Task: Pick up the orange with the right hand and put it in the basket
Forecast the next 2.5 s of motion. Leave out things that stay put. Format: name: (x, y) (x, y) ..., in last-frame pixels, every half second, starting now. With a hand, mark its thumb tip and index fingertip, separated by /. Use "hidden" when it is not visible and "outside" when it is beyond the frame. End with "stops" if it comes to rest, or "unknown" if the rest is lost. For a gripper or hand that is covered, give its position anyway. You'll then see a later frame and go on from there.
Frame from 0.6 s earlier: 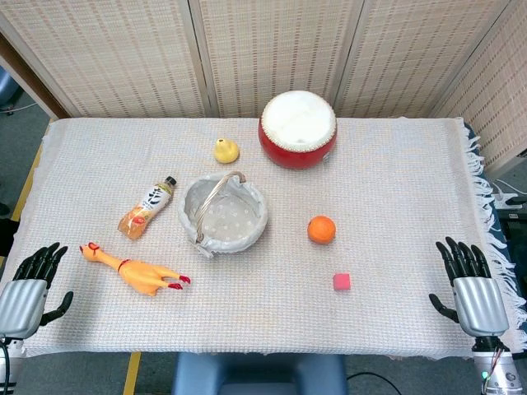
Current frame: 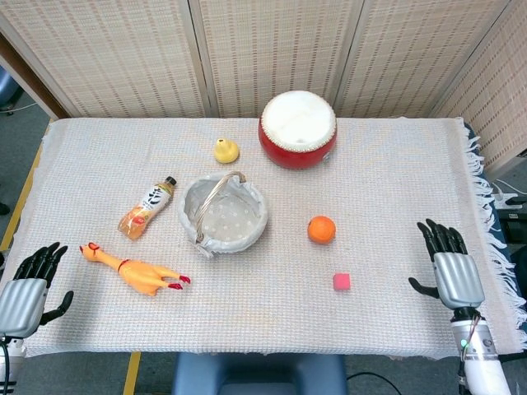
orange: (321, 230) (321, 230) (321, 230) (311, 223) (280, 198) (249, 207)
right hand: (410, 279)/(418, 223) (341, 262)/(343, 211) (319, 247)/(321, 203) (301, 234)/(303, 198) (271, 210)/(271, 175) (241, 220)/(238, 184)

